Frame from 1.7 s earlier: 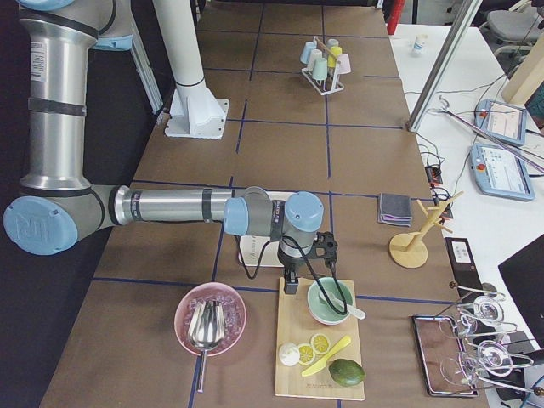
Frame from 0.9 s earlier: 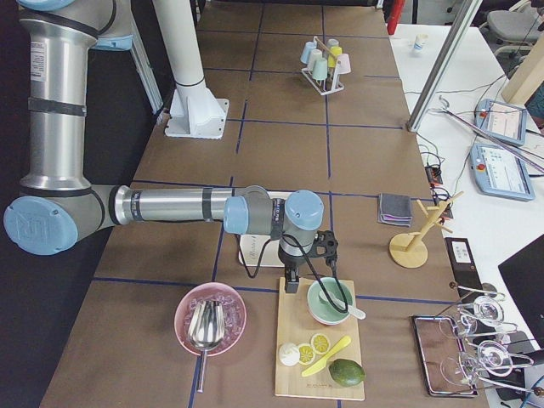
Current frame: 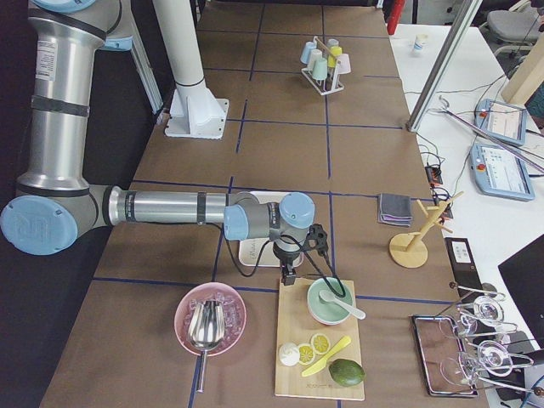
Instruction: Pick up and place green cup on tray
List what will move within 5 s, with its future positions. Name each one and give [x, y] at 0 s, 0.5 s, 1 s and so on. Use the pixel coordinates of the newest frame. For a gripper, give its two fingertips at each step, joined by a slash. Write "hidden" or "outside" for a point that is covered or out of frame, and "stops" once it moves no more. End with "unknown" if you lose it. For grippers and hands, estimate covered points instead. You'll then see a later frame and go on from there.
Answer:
cream rectangular tray: [271, 229] [271, 229] [271, 229] [271, 229] [271, 229] [271, 229] [271, 229] [272, 225] [278, 203] [284, 180] [287, 160]
robot's right gripper: [279, 253]/[284, 280] [274, 247]/[280, 273] [277, 250]/[280, 276] [279, 247]/[278, 271] [272, 248]/[272, 271] [270, 255]/[270, 269] [269, 258]/[269, 270] [269, 264]/[269, 266] [276, 247]/[276, 249] [285, 216]/[285, 217] [286, 181]/[286, 182]

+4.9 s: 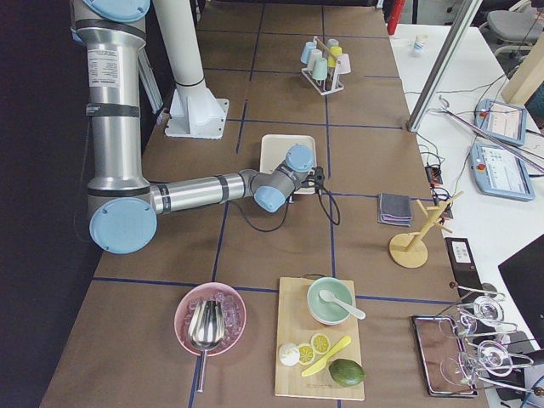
cream rectangular tray: [288, 164] [285, 148] [283, 133] [281, 119] stops
robot's left gripper: outside outside outside outside outside outside outside outside/[305, 4] [314, 9]/[304, 17] [312, 27]/[297, 38] [313, 43]/[297, 49]
robot's right gripper: [287, 190]/[287, 192] [282, 158]/[282, 159] [275, 140]/[274, 141] [274, 139]/[274, 140] [277, 142]/[276, 143] [278, 144]/[278, 145] [280, 139]/[279, 147] [285, 132]/[283, 150] [292, 143]/[289, 162] [302, 160]/[299, 181] [304, 189]/[303, 212]

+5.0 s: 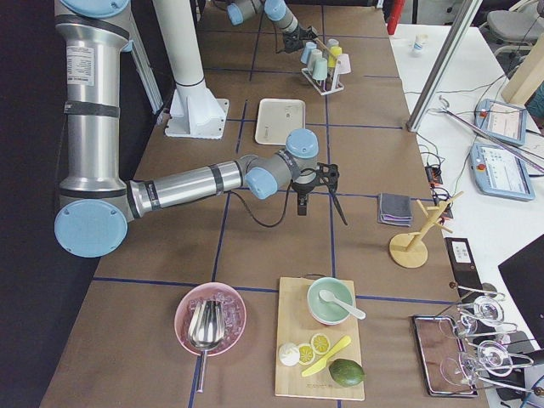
robot's left gripper: [313, 43]/[297, 49] [314, 55]/[299, 56] [317, 63]/[302, 61] [320, 69]/[305, 65] [322, 72]/[308, 67] [322, 73]/[308, 67] [323, 74]/[310, 68] [326, 73]/[312, 68] [330, 72]/[316, 67] stops
robot's right gripper: [304, 189]/[303, 212] [298, 202]/[295, 226] [290, 213]/[286, 236] [288, 215]/[284, 239] [288, 215]/[283, 239] [287, 215]/[282, 239] [286, 216]/[282, 240] [286, 217]/[282, 240] [288, 218]/[283, 242] stops

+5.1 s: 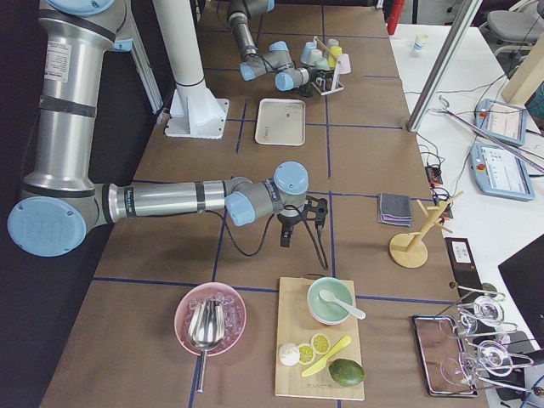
pale green cup: [322, 68] [323, 66] [324, 64] [321, 57] [319, 51] [320, 56] [323, 65] [322, 73] [314, 79] [306, 85] [301, 93]
robot's left gripper: [331, 71]/[317, 67] [330, 70]/[318, 66] [330, 65]/[320, 63] [329, 54]/[319, 54] [325, 45]/[314, 47] [327, 47]/[316, 56] [329, 63]/[319, 74] [329, 74]/[320, 84] [320, 82]/[310, 88] [312, 88]/[301, 95] [305, 96]/[295, 104]
robot's right gripper: [291, 217]/[287, 242] [291, 216]/[287, 241] [292, 216]/[287, 241] [293, 215]/[289, 240] [294, 214]/[290, 239] [295, 214]/[291, 238] [296, 212]/[293, 236] [298, 209]/[295, 234] [302, 204]/[299, 229] stops

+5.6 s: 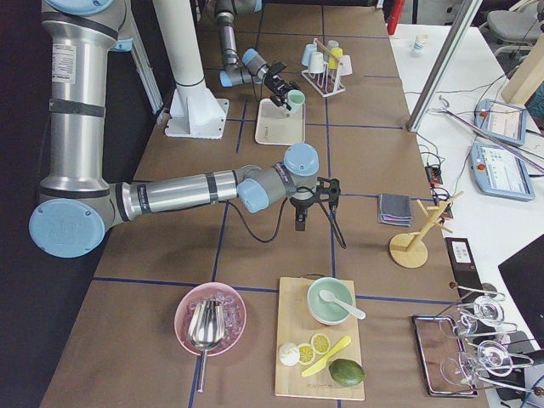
pale green cup: [295, 101] [293, 106] [292, 109] [291, 112] stops
robot's left gripper: [301, 101]/[290, 109] [299, 105]/[288, 114] [297, 106]/[286, 115] [297, 106]/[285, 115] [297, 104]/[284, 114] [297, 88]/[283, 99] [309, 72]/[295, 85] [332, 61]/[323, 76] [347, 39]/[341, 52] [330, 11]/[327, 20] outside
robot's right gripper: [304, 202]/[301, 226] [303, 202]/[301, 227] [303, 202]/[301, 226] [303, 202]/[301, 227] [303, 202]/[301, 227] [303, 202]/[301, 227] [304, 202]/[302, 227] [307, 204]/[304, 229] [309, 206]/[306, 231] [309, 208]/[307, 233] [305, 222]/[305, 249]

